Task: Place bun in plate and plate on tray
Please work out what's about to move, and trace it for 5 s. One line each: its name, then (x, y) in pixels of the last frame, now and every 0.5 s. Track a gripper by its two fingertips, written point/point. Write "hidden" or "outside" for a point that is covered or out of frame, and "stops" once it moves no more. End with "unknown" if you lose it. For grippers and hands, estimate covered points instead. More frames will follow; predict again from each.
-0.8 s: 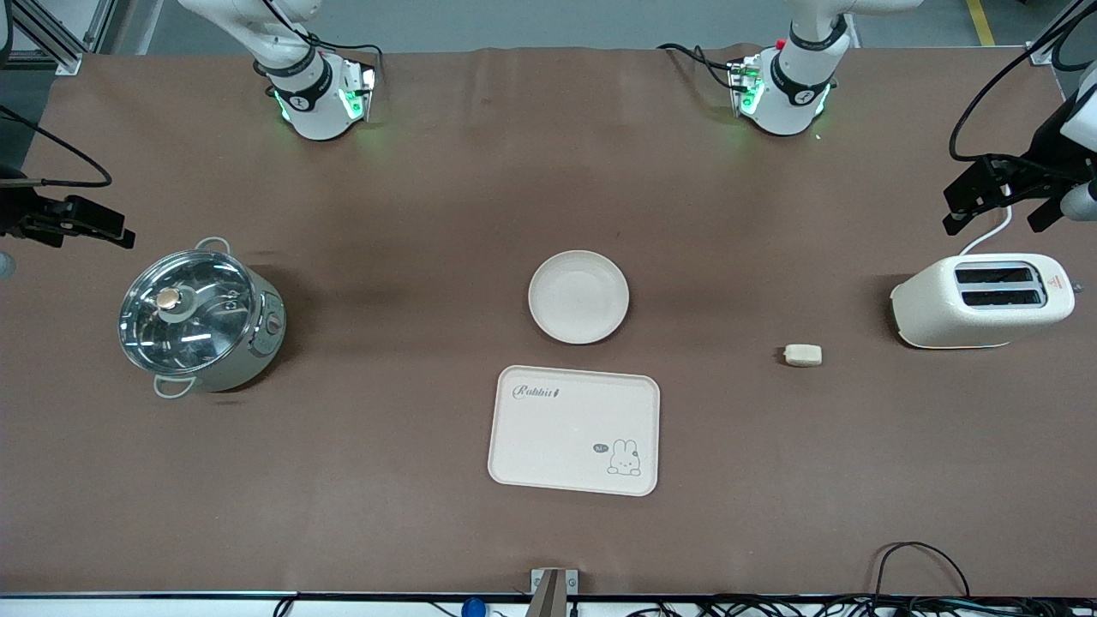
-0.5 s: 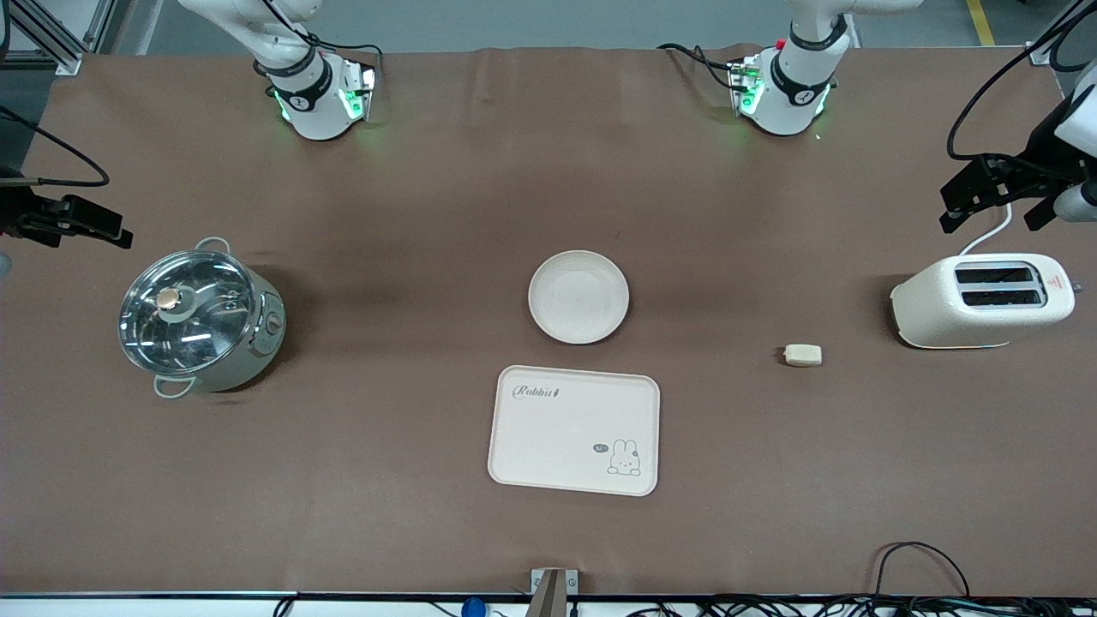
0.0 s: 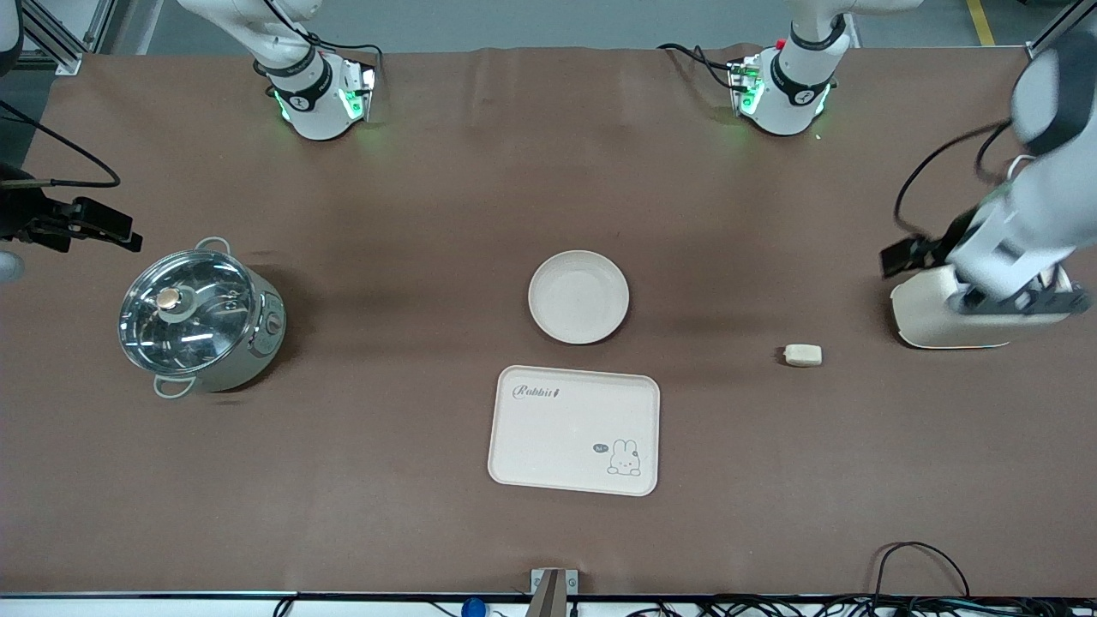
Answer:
small white bun: (802, 355) (802, 355) (802, 355) (802, 355) (786, 354) (723, 348) (633, 333) (590, 355) (573, 396) (555, 438) (583, 450)
round cream plate: (578, 297) (578, 297) (578, 297) (578, 297) (578, 297) (578, 297) (579, 299) (567, 328) (548, 371) (530, 414) (558, 429)
robot's left gripper: (886, 274)/(951, 273) (803, 358)/(853, 360) (787, 365)/(833, 367) (784, 363)/(815, 364) (783, 365)/(792, 366) (706, 351)/(712, 351) (605, 326)/(611, 323) (587, 330)/(615, 315) (681, 364)/(735, 362) (841, 321)/(911, 323) (922, 260)/(1000, 264)
robot's right gripper: (72, 246)/(138, 246) (99, 269)/(162, 267) (254, 317)/(301, 314) (413, 309)/(454, 311) (479, 305)/(519, 308) (508, 294)/(544, 295) (527, 297)/(539, 297) (534, 298)/(536, 298) (528, 322)/(529, 322) (475, 404)/(476, 404) (511, 434)/(513, 434)

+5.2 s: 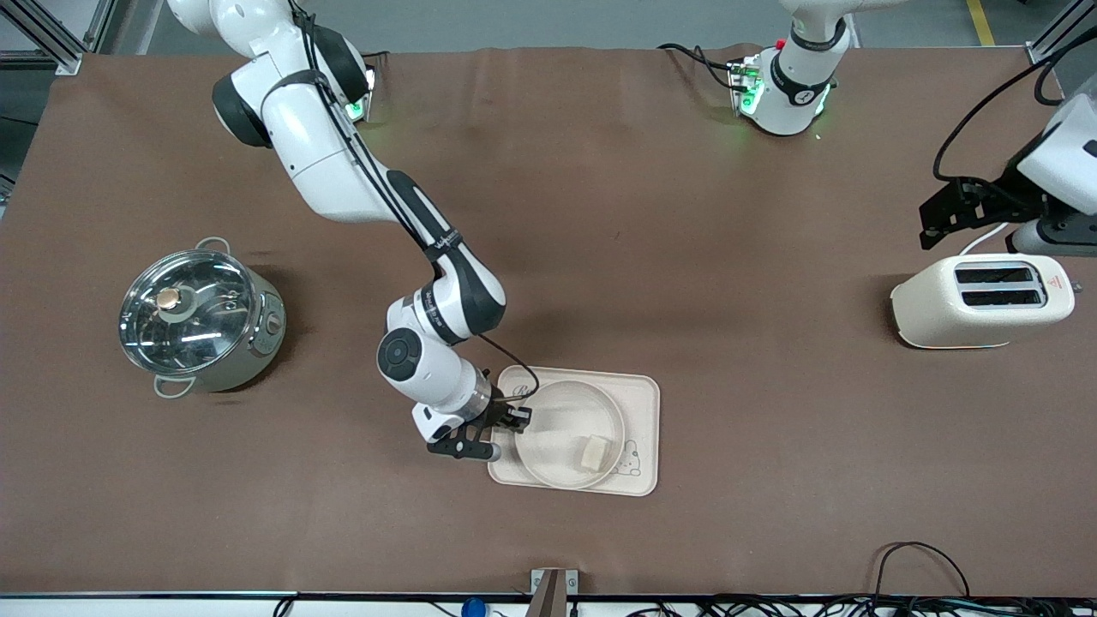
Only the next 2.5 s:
robot's right gripper: (519, 428)/(521, 428) (508, 422)/(529, 424) (370, 400)/(418, 407) (190, 343)/(250, 349) (53, 208)/(128, 217) (41, 214)/(114, 226)

